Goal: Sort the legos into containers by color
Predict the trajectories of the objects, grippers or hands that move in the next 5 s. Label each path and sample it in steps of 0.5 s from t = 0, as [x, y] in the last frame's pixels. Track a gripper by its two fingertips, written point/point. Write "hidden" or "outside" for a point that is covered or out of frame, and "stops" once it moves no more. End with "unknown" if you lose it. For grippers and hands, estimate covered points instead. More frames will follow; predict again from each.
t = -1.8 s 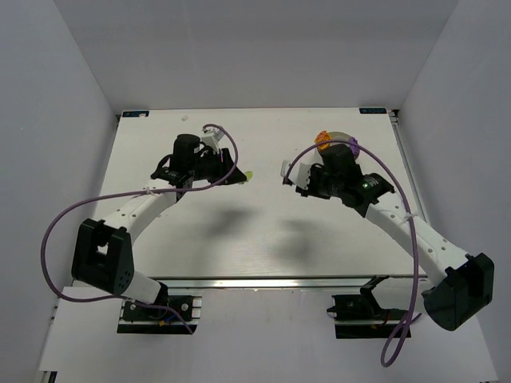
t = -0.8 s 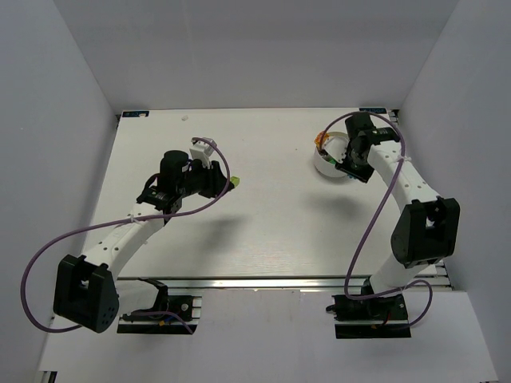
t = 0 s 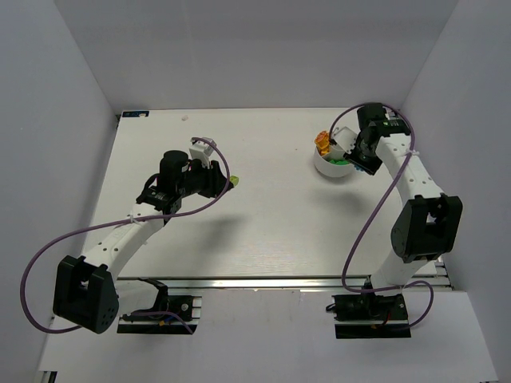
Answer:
teal lego brick: [359, 168] [366, 150] [367, 145] [368, 141] [369, 137] [369, 135] [365, 134] [357, 134] [352, 132] [351, 130] hidden
robot's right gripper: [370, 173]/[374, 167] [378, 156]/[382, 150] [379, 150]/[383, 144] [379, 146]/[383, 140] [381, 142]/[385, 136] [382, 138]/[386, 132] [378, 136]/[381, 129] [366, 138]/[368, 131] [363, 136]/[366, 130] [362, 133]/[365, 126] [360, 127]/[363, 120]

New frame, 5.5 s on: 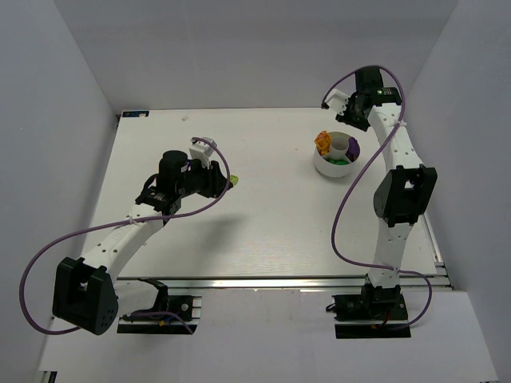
lime green lego brick: [233, 180] [233, 180] [233, 180] [233, 180] [233, 180] [233, 180] [247, 193] [254, 190] [261, 188] [264, 185] [267, 183]
robot's left gripper: [224, 181]/[232, 184] [224, 181]/[232, 184] [224, 181]/[232, 184] [225, 181]/[232, 184] [224, 181]/[232, 184] [224, 181]/[232, 184] [242, 191]/[246, 195] [249, 188]/[254, 195] [256, 184]/[262, 193] [259, 181]/[265, 190] [261, 177]/[268, 186]
robot's right gripper: [359, 127]/[362, 120] [357, 127]/[360, 121] [351, 140]/[353, 133] [351, 145]/[352, 139] [348, 147]/[350, 141] [347, 153]/[350, 136] [318, 147]/[320, 142] [280, 183]/[281, 181] [265, 171]/[266, 177] [263, 177]/[266, 181] [264, 181]/[264, 181]

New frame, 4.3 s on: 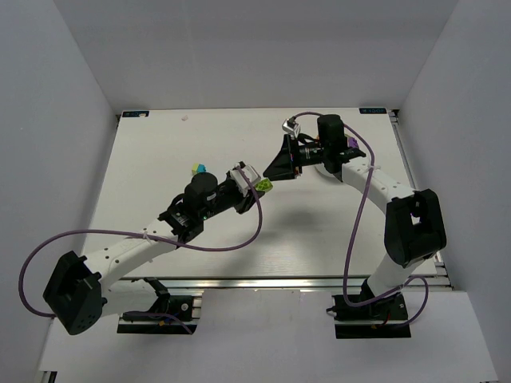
lime green lego brick: [263, 186] [266, 184] [291, 159] [343, 111] [353, 125] [349, 127] [344, 130] [336, 133] [334, 137] [336, 139] hidden
robot's left gripper: [258, 183]/[264, 192] [261, 179]/[268, 187] [247, 165]/[268, 183] [225, 179]/[238, 185] [213, 180]/[233, 188] [212, 182]/[232, 190] [212, 182]/[232, 190] [212, 182]/[232, 191] [212, 182]/[233, 191] [213, 183]/[233, 192] [214, 185]/[215, 185]
robot's right gripper: [263, 174]/[265, 178] [262, 181]/[264, 183] [275, 161]/[277, 161] [347, 107]/[351, 105] [354, 124]/[357, 122] [348, 126]/[351, 123] [345, 129]/[348, 126] [335, 131]/[337, 127] [337, 135]/[341, 129] [336, 137]/[344, 127] [340, 117]/[340, 117]

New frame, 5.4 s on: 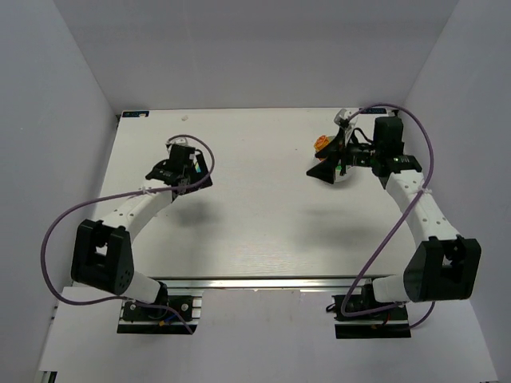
small lime green lego brick: [196, 169] hidden [196, 169] [196, 169] [196, 169] [196, 169] [199, 167] [235, 162] [250, 158] [253, 159] [255, 160]
teal lego brick: [201, 170] [201, 170] [201, 170] [201, 170] [201, 170] [200, 171] [203, 169] [236, 167] [252, 164] [255, 164] [258, 165]
robot's left gripper: [183, 189]/[206, 182] [193, 187]/[208, 170] [196, 178]/[206, 160] [192, 177]/[201, 161] [192, 179]/[198, 165] [193, 176]/[197, 167] [198, 172]/[203, 164] [230, 162]/[236, 159] [249, 157]/[254, 157] [252, 161]/[257, 158] [253, 163]/[257, 158]
robot's right gripper: [306, 170]/[315, 154] [310, 172]/[320, 158] [311, 175]/[320, 162] [313, 174]/[323, 161] [316, 174]/[325, 161] [317, 174]/[327, 162] [316, 179]/[325, 164] [287, 184]/[289, 180] [266, 182]/[276, 173] [262, 175]/[275, 166] [257, 174]/[272, 167]

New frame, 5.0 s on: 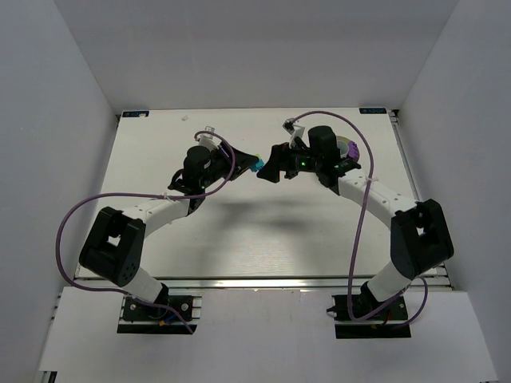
small lime green lego brick: [255, 160] hidden hidden [255, 160] [253, 159] [252, 157] [252, 162] [252, 176] [249, 188] stops
teal lego brick: [258, 165] hidden hidden hidden hidden [267, 176] [286, 164] [315, 148] hidden [352, 152] [354, 153]
robot's left gripper: [253, 163]/[257, 158] [254, 163]/[258, 158] [255, 165]/[259, 160] [254, 166]/[258, 161] [254, 165]/[259, 161] [247, 161]/[252, 156] [247, 163]/[253, 160] [248, 178]/[254, 180] [244, 187]/[250, 190] stops
robot's right gripper: [257, 174]/[271, 167] [253, 172]/[268, 165] [253, 169]/[260, 166] [254, 170]/[260, 167] [256, 171]/[262, 168] [264, 174]/[269, 172] [283, 162]/[290, 158] [324, 151]/[333, 147] [344, 145]/[354, 142] [349, 152]/[358, 149] [352, 152]/[361, 149]

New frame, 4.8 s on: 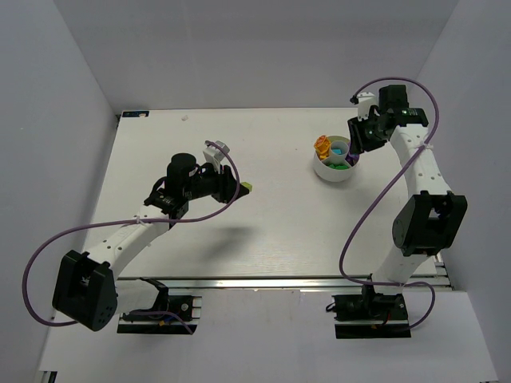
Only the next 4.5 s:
small lime green lego brick: [246, 188] [246, 188] [246, 188] [246, 188] [246, 188] [246, 188] [246, 188] [247, 189] [259, 210] [264, 213]
teal lego brick: [354, 152] [354, 153] [354, 154] [354, 154] [354, 146] [347, 144] [340, 147] [339, 149] [338, 149] hidden
robot's left gripper: [243, 186]/[249, 190] [243, 186]/[249, 190] [243, 186]/[249, 190] [243, 187]/[249, 191] [243, 187]/[249, 191] [243, 187]/[249, 191] [243, 187]/[249, 191] [243, 187]/[249, 192] [260, 209]/[260, 213] [265, 218]/[265, 214]
robot's right gripper: [351, 152]/[360, 149] [351, 152]/[360, 149] [351, 153]/[359, 150] [351, 153]/[360, 150] [350, 146]/[359, 143] [344, 143]/[352, 141] [338, 143]/[347, 141] [335, 144]/[348, 141] [294, 199]/[292, 177] [274, 207]/[272, 179]

